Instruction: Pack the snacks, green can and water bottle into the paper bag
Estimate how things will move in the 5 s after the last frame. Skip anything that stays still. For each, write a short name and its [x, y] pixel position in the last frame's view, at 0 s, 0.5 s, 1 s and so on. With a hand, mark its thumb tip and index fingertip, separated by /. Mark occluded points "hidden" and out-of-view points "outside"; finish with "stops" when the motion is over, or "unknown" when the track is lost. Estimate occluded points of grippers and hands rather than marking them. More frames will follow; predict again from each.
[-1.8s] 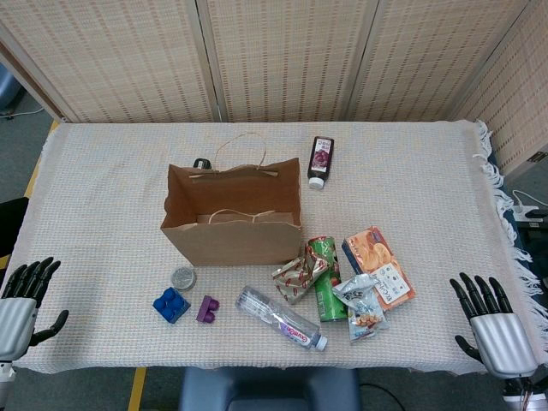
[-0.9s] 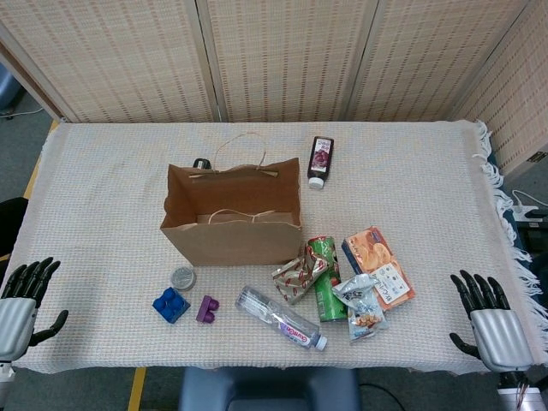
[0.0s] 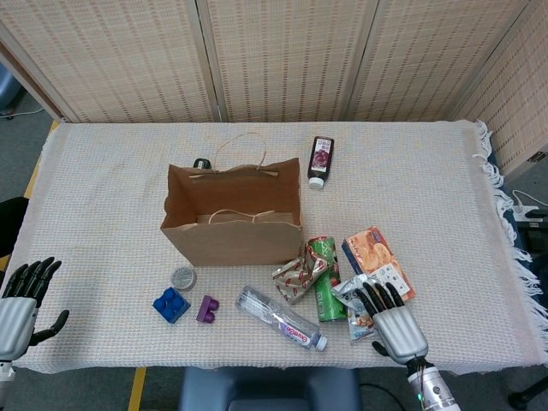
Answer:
silver and blue snack bag: [361, 307] [363, 306] [361, 306] [364, 306] [373, 283] [364, 217] [335, 154] [255, 166] [234, 183] [249, 224] [250, 223]
right robot hand: [374, 343]/[356, 290] [374, 339]/[355, 286] [372, 335]/[351, 285] [370, 319]/[359, 295] [380, 297]/[372, 275] [369, 237]/[365, 209] [339, 177]/[335, 145] [261, 183]/[252, 155] [242, 200]/[229, 167] [265, 206]/[240, 156] [349, 238]/[342, 182]

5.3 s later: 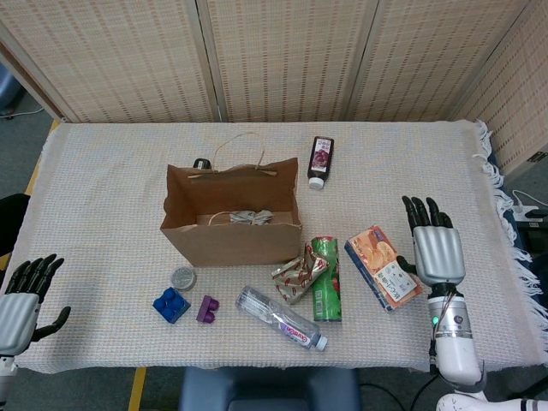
orange snack box: [383, 268] [383, 268] [383, 268] [383, 267] [395, 262] [397, 258] [394, 254] [392, 243] [394, 189] [336, 150] [249, 170]
right robot hand: [399, 258]/[404, 197] [397, 281]/[401, 227] [370, 289]/[372, 237] [378, 290]/[381, 240] [404, 285]/[410, 234] [402, 280]/[408, 230] [390, 274]/[399, 230] [387, 262]/[400, 219] [388, 214]/[409, 160] [333, 182]/[350, 113] [262, 208]/[253, 138]

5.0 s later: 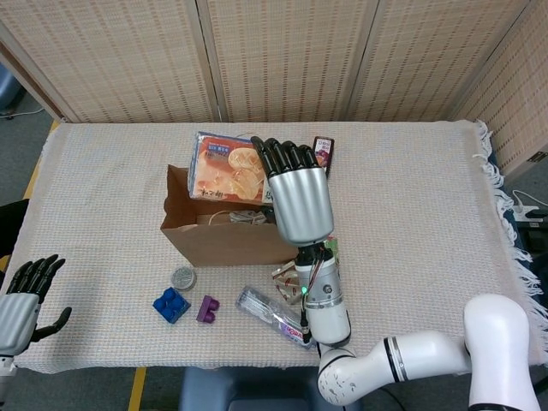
orange snack box: [249, 170] [244, 173] [230, 182] [225, 185] [245, 192] [237, 228] stops
right robot hand: [262, 208]/[253, 138] [252, 201]/[235, 145] [234, 209]/[219, 156] [226, 210]/[210, 159] [238, 212]/[221, 160] [256, 209]/[234, 152] [313, 190]/[295, 134] [353, 229]/[328, 198] [329, 269]/[306, 251] [302, 283]/[281, 265] [301, 276]/[289, 260]

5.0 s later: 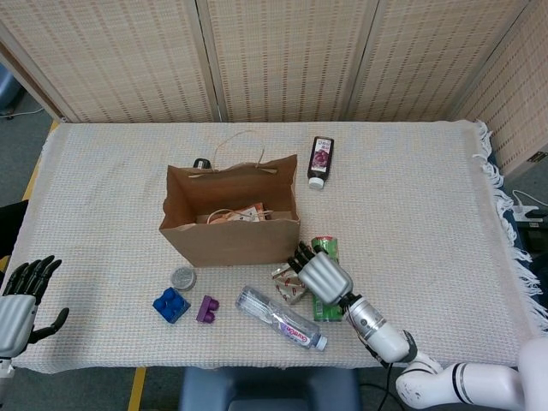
gold and red snack packet: [297, 277] [297, 275] [300, 259] [294, 226] [277, 204] [262, 205] [280, 205] [281, 203] [281, 203] [280, 205] [277, 215]
right robot hand: [301, 276]/[289, 260] [302, 276]/[295, 266] [312, 263]/[304, 249] [316, 232]/[309, 213] [297, 209]/[288, 186] [268, 205]/[255, 175] [281, 200]/[255, 146] [344, 223]/[316, 193] [342, 272]/[319, 265] [333, 280]/[304, 278] [330, 276]/[301, 275]

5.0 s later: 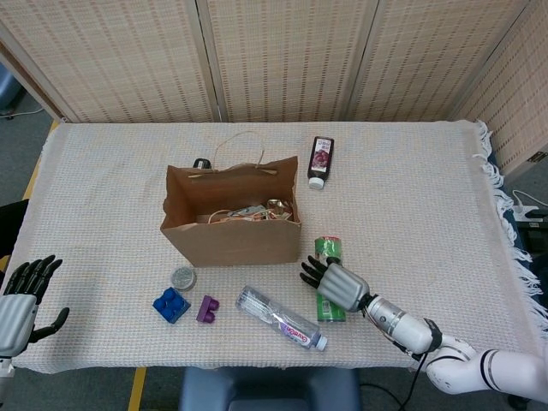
green can: [330, 279] [331, 275] [370, 228] [349, 176] [299, 153] [279, 150] [279, 155] [285, 168] [283, 196] stops
right robot hand: [330, 276]/[301, 275] [330, 273]/[312, 278] [374, 226]/[350, 228] [360, 180]/[324, 179] [316, 169]/[270, 164] [300, 178]/[249, 165] [301, 180]/[245, 165] [307, 180]/[239, 163] [310, 182]/[241, 157] [325, 200]/[270, 176] [342, 245]/[306, 236]

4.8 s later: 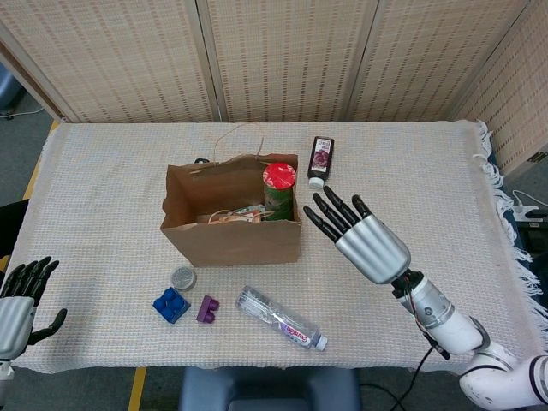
clear water bottle: [280, 318] [280, 318] [280, 318] [280, 318] [280, 318] [280, 318] [288, 314] [306, 297] [316, 245] [276, 213] [271, 202]
right robot hand: [342, 224]/[305, 208] [342, 276]/[308, 277] [301, 296]/[271, 315] [281, 301]/[253, 321] [275, 306]/[249, 327] [275, 307]/[249, 329] [287, 303]/[266, 326] [316, 290]/[288, 309] [332, 248]/[297, 246] [291, 225]/[259, 206] [283, 230]/[260, 185]

